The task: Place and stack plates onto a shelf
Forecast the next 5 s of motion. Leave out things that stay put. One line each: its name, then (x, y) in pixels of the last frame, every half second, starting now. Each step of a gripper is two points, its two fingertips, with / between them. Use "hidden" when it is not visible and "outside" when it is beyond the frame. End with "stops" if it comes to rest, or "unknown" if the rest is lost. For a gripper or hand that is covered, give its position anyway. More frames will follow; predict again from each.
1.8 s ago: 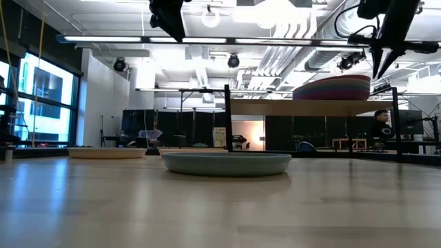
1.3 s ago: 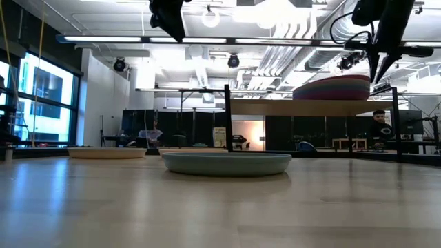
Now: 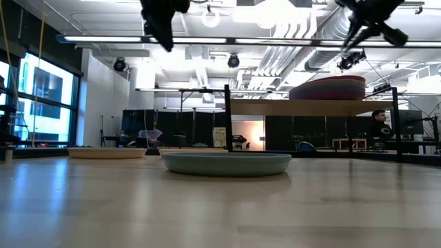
robot's left gripper: (170, 52)/(171, 49) (147, 72)/(148, 69) (147, 69)/(146, 65) (143, 64)/(143, 59) (135, 56)/(136, 50) (133, 44)/(135, 36) (133, 37)/(134, 27) (133, 36)/(134, 26) (133, 36)/(133, 26) (129, 32)/(127, 21) (137, 20)/(139, 7)
robot's right gripper: (340, 51)/(342, 52) (327, 35)/(328, 36) (370, 13)/(370, 15) outside outside outside outside outside outside outside outside

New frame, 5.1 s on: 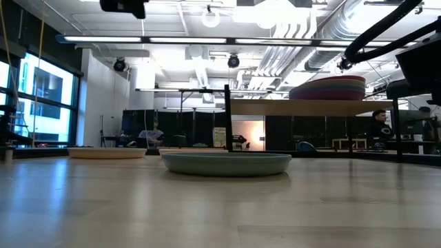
orange plate: hidden hidden hidden hidden hidden (427, 61) (401, 18) (340, 13) (265, 36) (261, 57) (260, 71)
robot's left gripper: (142, 18)/(144, 4) (143, 16)/(146, 2) (143, 17)/(146, 2) (144, 16)/(147, 2) (144, 16)/(147, 2) (144, 16)/(147, 1) (147, 18)/(151, 5) (158, 27)/(162, 16) (172, 41)/(175, 35) (177, 53)/(180, 49) (178, 59)/(180, 57)
robot's right gripper: outside outside outside outside outside outside (415, 40)/(415, 40) (341, 34)/(341, 34) (295, 48)/(295, 48) (291, 64)/(291, 64) (289, 72)/(289, 72)

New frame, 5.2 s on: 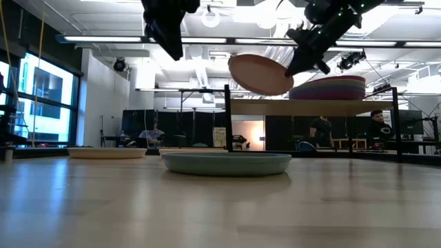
orange plate: (261, 74) (263, 81) (264, 87) (266, 94) (264, 95) stops
robot's left gripper: (178, 60)/(181, 58) (178, 63)/(181, 61) (178, 63)/(182, 61) (178, 63)/(182, 61) (178, 63)/(181, 60) (178, 63)/(181, 60) (174, 66)/(176, 63) (152, 87)/(153, 86) (126, 120)/(129, 120) (123, 134)/(126, 135) (116, 145)/(119, 146)
robot's right gripper: (286, 76)/(286, 76) (282, 84)/(282, 84) (284, 94)/(284, 94) (281, 94)/(281, 94) (278, 98)/(278, 98) (278, 98)/(279, 98) (269, 60)/(269, 60) (272, 42)/(274, 46) (285, 55)/(287, 58) stops

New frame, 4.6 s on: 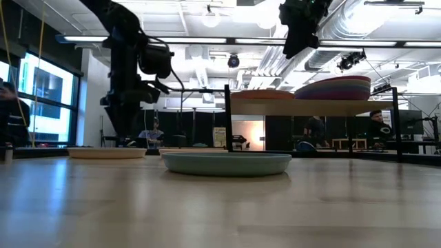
beige plate: (107, 153) (107, 153) (107, 153) (103, 153) (113, 138) (126, 120) (153, 78) (186, 37) (211, 37) (242, 47) (257, 69)
robot's left gripper: (121, 136)/(125, 137) (116, 147)/(118, 148) (112, 153)/(115, 155) (109, 159)/(110, 160) (109, 152)/(109, 152) (130, 127)/(130, 127) (156, 74)/(156, 74) (187, 32)/(187, 32) (206, 41)/(206, 41) (232, 55)/(232, 55) (241, 82)/(241, 82)
robot's right gripper: (285, 55)/(287, 58) (285, 55)/(287, 59) (285, 55)/(287, 59) (285, 55)/(287, 59) (283, 54)/(285, 58) (280, 53)/(283, 57) (282, 56)/(286, 59) (288, 61)/(293, 63) (298, 52)/(304, 53) (308, 49)/(314, 49) (308, 49)/(314, 50)

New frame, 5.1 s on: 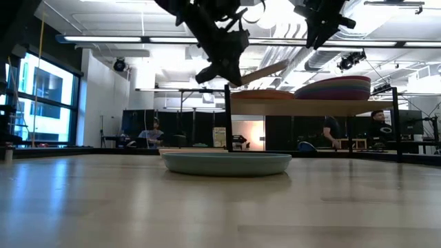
beige plate: (259, 74) (263, 74) (262, 79) (263, 85) (263, 88) stops
robot's left gripper: (241, 84)/(241, 84) (243, 85)/(243, 85) (238, 88)/(238, 88) (240, 87)/(238, 89) (238, 87)/(234, 91) (239, 85)/(234, 90) (239, 78)/(235, 82) (210, 63)/(208, 66) (171, 80)/(170, 80) (157, 94)/(157, 94) (147, 96)/(147, 97)
robot's right gripper: (308, 49)/(313, 50) (307, 49)/(313, 50) (307, 49)/(312, 50) (306, 49)/(311, 50) (306, 49)/(311, 50) (306, 49)/(311, 50) (305, 48)/(311, 50) (293, 38)/(296, 42) (263, 22)/(264, 30) (248, 41)/(247, 50) (243, 68)/(244, 73)

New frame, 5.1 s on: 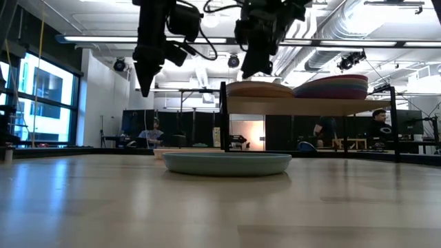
robot's left gripper: (145, 97)/(145, 97) (141, 92)/(142, 92) (141, 91)/(142, 91) (133, 88)/(134, 88) (125, 57)/(126, 56) (114, 37)/(115, 34) (110, 33)/(111, 31) stops
robot's right gripper: (243, 71)/(244, 77) (245, 79)/(246, 84) (247, 79)/(248, 84) (255, 50)/(256, 57) (278, 61)/(280, 68) (281, 77)/(285, 84) (294, 112)/(301, 117) (289, 134)/(298, 139) (286, 155)/(295, 158) (283, 153)/(293, 156) (280, 164)/(290, 167)

